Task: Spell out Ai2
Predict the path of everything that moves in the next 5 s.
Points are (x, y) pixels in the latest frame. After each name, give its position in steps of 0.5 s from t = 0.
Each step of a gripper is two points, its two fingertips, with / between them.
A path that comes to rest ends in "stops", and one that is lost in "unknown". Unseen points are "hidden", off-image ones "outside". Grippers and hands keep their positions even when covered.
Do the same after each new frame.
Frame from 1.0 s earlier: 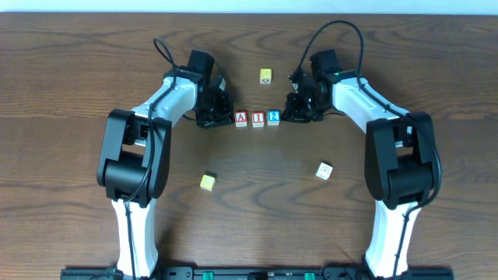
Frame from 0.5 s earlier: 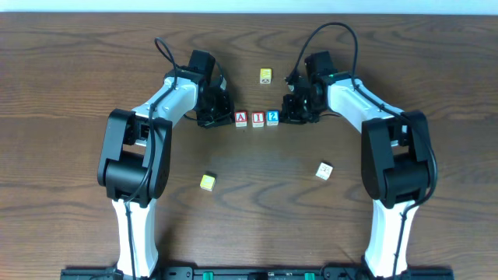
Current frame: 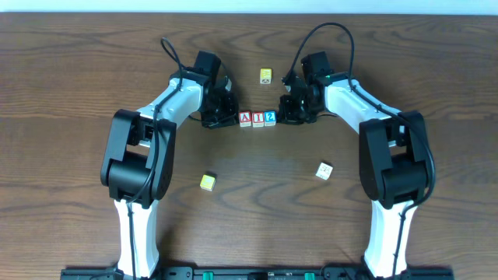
robot's left gripper: (237, 122)/(238, 122) (238, 122)/(239, 122) (237, 122)/(238, 122) (228, 124)/(228, 124) (203, 83)/(204, 83) (176, 173)/(177, 173) (130, 200)/(176, 209) (109, 199)/(157, 197) (114, 186)/(155, 182) (122, 187)/(161, 184) (122, 187)/(161, 184)
robot's right gripper: (277, 120)/(277, 120) (274, 121)/(274, 121) (274, 122)/(274, 122) (276, 123)/(276, 123) (312, 88)/(312, 88) (351, 146)/(351, 146) (356, 205)/(406, 185) stops

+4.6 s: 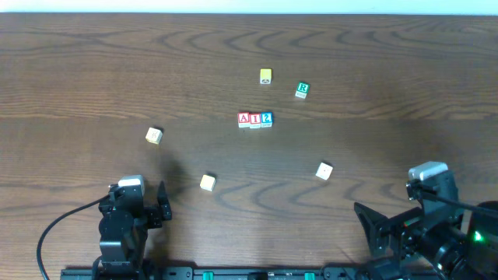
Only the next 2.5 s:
robot's right gripper: (356, 206)/(405, 185) (356, 206)/(405, 185) (351, 185)/(400, 161) (330, 197)/(368, 178) (341, 196)/(380, 184) (342, 195)/(381, 184)

